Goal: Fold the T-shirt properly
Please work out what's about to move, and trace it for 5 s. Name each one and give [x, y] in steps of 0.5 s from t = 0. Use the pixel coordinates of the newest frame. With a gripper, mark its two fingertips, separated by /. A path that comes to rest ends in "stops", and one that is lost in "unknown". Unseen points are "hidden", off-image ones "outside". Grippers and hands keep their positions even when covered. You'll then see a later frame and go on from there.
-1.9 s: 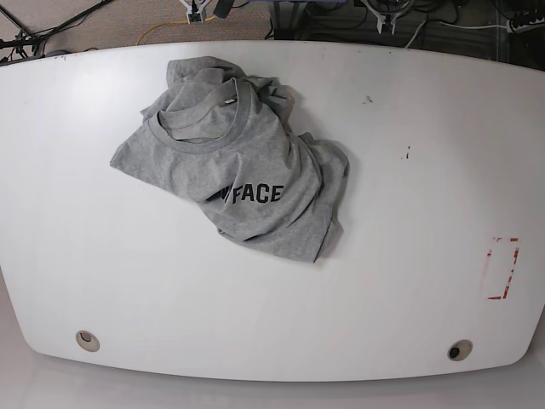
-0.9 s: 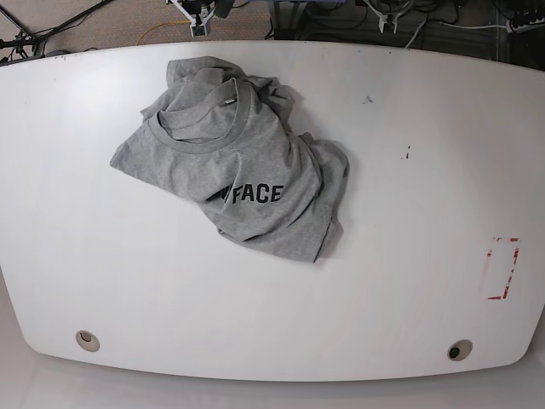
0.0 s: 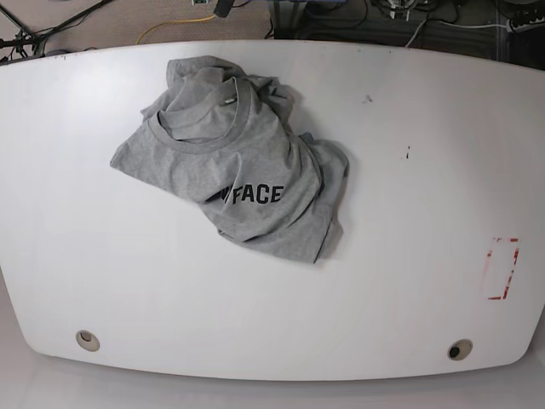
robot's left gripper: [403, 6]/[380, 2] [426, 7]/[400, 1] [453, 26]/[424, 22] [484, 60]/[441, 58] [487, 82]/[443, 82] [481, 105]/[436, 105] [484, 129]/[439, 131] [466, 140]/[419, 137] [460, 140]/[413, 136] stops
robot's right gripper: outside outside outside/[201, 1] [217, 29]/[200, 32] [192, 79]/[174, 82] [185, 117]/[154, 120] [164, 137]/[134, 137] [169, 135]/[140, 134] [182, 127]/[156, 130] [226, 90]/[202, 102] [236, 87]/[212, 101]

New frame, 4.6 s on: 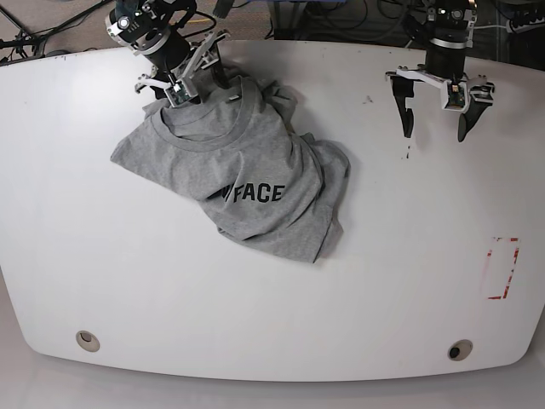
grey printed T-shirt: [241, 161] [241, 161] [241, 161] [241, 161] [241, 161] [240, 162] [236, 166] [233, 166] [227, 172] [235, 174] [248, 177]
robot's left gripper: [460, 140]/[413, 136] [461, 140]/[414, 136] [460, 139]/[414, 135] [461, 139]/[414, 135] [461, 139]/[414, 135] [456, 155]/[411, 152] [391, 179]/[340, 166] [365, 174]/[318, 159] [321, 181]/[312, 177] [352, 184]/[351, 183] [402, 212]/[401, 212]
robot's right gripper: [224, 90]/[200, 102] [245, 81]/[222, 96] [265, 81]/[244, 99] [262, 81]/[242, 97] [253, 91]/[252, 92] [246, 96]/[245, 96] [214, 125]/[214, 125] [200, 124]/[199, 125] [199, 124]/[198, 124] [186, 130]/[185, 131] [158, 174]/[157, 174]

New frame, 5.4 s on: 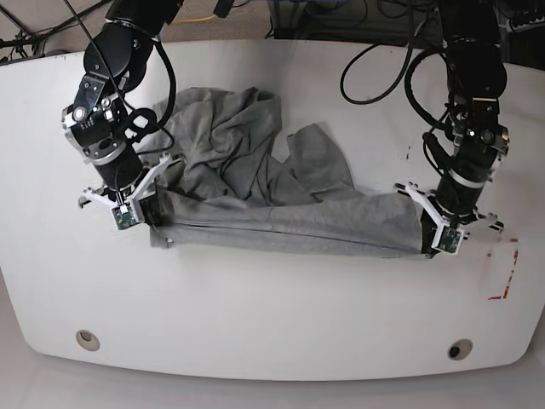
grey printed T-shirt: [267, 185] [278, 232] [287, 298] [285, 351] [275, 308] [278, 248] [259, 227] [252, 210] [251, 204] stops
robot's left gripper: [432, 260]/[431, 259] [445, 349]/[444, 348] outside outside [410, 369]/[409, 368] [341, 207]/[340, 206] [332, 144]/[331, 143] [316, 105]/[315, 105] [323, 99]/[312, 87] [328, 103]/[309, 82] [334, 119]/[314, 99]
robot's right gripper: [154, 223]/[153, 224] [131, 290]/[130, 290] [108, 379]/[107, 380] outside [99, 325]/[98, 325] [105, 232]/[104, 232] [99, 173]/[98, 174] [103, 153]/[102, 153] [119, 132]/[86, 132] [138, 105]/[112, 99] [161, 109]/[137, 103]

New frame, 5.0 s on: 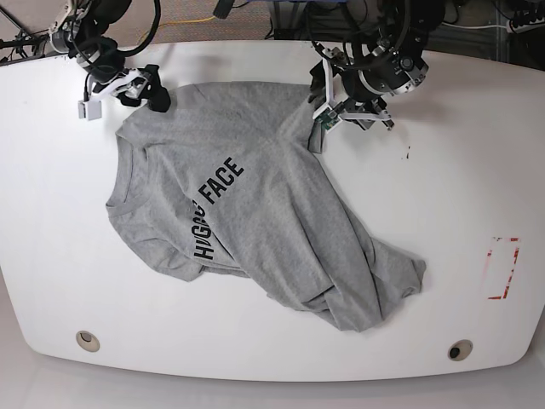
grey printed T-shirt: [251, 203] [251, 203] [251, 203] [250, 203] [248, 202] [240, 195] [233, 187] [227, 182] [227, 182] [227, 182] [237, 181]
robot's left gripper: [334, 119]/[314, 99] [382, 182]/[358, 165] [445, 252]/[419, 246] [451, 259]/[428, 260] [453, 266]/[433, 270] [431, 263]/[411, 267] [418, 262]/[399, 266] [403, 260]/[384, 264] [398, 262]/[380, 266] [390, 263]/[388, 263] [419, 252]/[418, 252]
robot's right gripper: [161, 109]/[137, 103] [183, 125]/[159, 119] [174, 121]/[173, 121] [166, 122]/[165, 121] [160, 122]/[160, 122] [151, 103]/[150, 103] [135, 90]/[134, 90] [147, 93]/[146, 93] [147, 96]/[146, 96] [147, 100]/[146, 100] [145, 101]/[145, 101]

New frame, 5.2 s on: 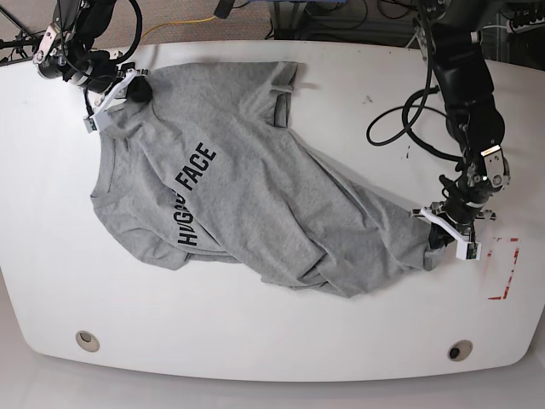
grey printed T-shirt: [244, 181] [257, 190] [271, 199] [291, 217] [317, 272] [315, 327] [314, 341] [301, 298] [288, 255] [290, 223] [301, 189]
robot's left gripper: [437, 247]/[436, 247] [472, 205]/[471, 204] [481, 215]/[479, 214] [521, 286]/[519, 285] outside outside outside outside [522, 296]/[520, 296] [498, 207]/[496, 207] [501, 135]/[499, 135]
robot's right gripper: [145, 101]/[144, 101] [139, 92]/[139, 92] [131, 140]/[131, 140] [102, 211]/[102, 211] [85, 290]/[84, 290] [71, 394]/[71, 394] outside [65, 372]/[64, 373] [94, 268]/[93, 268] [114, 194]/[113, 194] [133, 128]/[133, 128]

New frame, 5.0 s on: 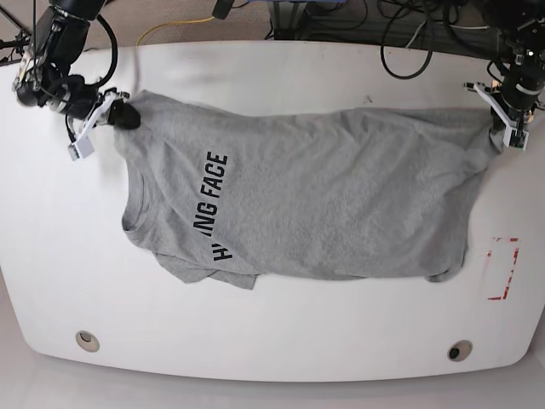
grey printed T-shirt: [301, 189] [310, 151] stops
robot's left gripper: [501, 135]/[499, 135] [501, 82]/[500, 82] [501, 83]/[499, 83] [518, 104]/[485, 95] outside/[513, 146] outside/[536, 192] outside/[526, 203] outside/[526, 203] outside/[518, 205] [521, 232]/[486, 235] [502, 216]/[468, 223]
robot's right gripper: [133, 128]/[133, 128] [145, 96]/[144, 96] [145, 97]/[140, 97] [132, 108]/[105, 112] [123, 166]/[94, 171] [130, 227]/[105, 224] [162, 256]/[139, 252] [180, 248]/[157, 244] [200, 248]/[177, 245] [192, 238]/[190, 238] [190, 238]/[188, 237]

